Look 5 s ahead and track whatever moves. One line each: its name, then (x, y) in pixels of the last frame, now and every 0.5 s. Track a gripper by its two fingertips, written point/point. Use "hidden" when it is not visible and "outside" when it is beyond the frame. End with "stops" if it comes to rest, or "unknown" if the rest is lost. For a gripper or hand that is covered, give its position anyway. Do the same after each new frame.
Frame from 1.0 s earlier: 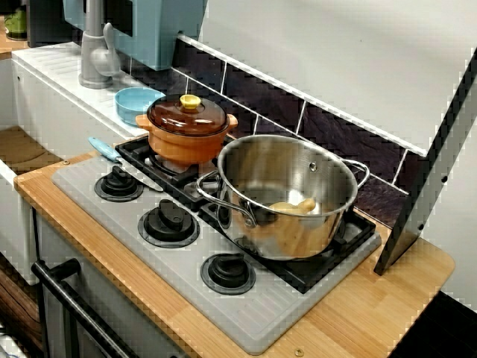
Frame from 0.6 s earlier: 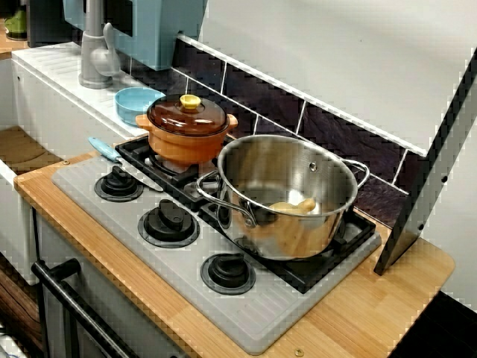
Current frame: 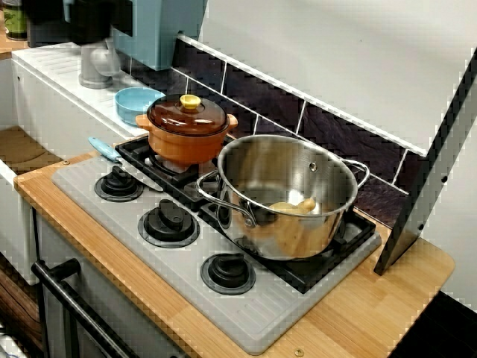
black robot gripper: (43, 21)/(87, 42) (97, 40)/(140, 62) (125, 48)/(166, 69) (148, 56)/(187, 76) (168, 69)/(204, 89) (171, 81)/(205, 100) (174, 84)/(208, 104) (175, 89)/(209, 108) (177, 93)/(210, 112) (178, 97)/(210, 115) (182, 101)/(204, 113)

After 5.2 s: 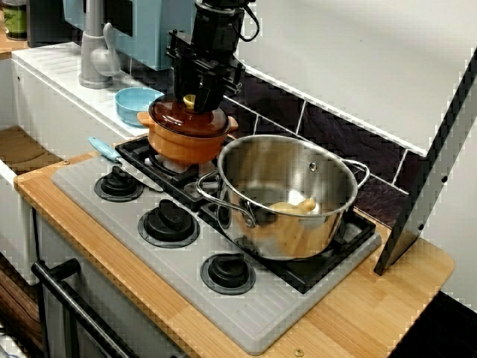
glass lid with yellow knob: (189, 115) (186, 116) (183, 113) (183, 105) (184, 95) (185, 83) (187, 68) (186, 55) (185, 44) (187, 30) (187, 25)
black robot gripper: (184, 102)/(201, 112) (181, 103)/(198, 113) (177, 101)/(195, 110) (177, 92)/(195, 101) (177, 82)/(195, 91) (178, 70)/(196, 79) (178, 55)/(196, 63) (175, 41)/(195, 49) (174, 30)/(194, 37) (175, 16)/(195, 23) (176, 11)/(196, 18)

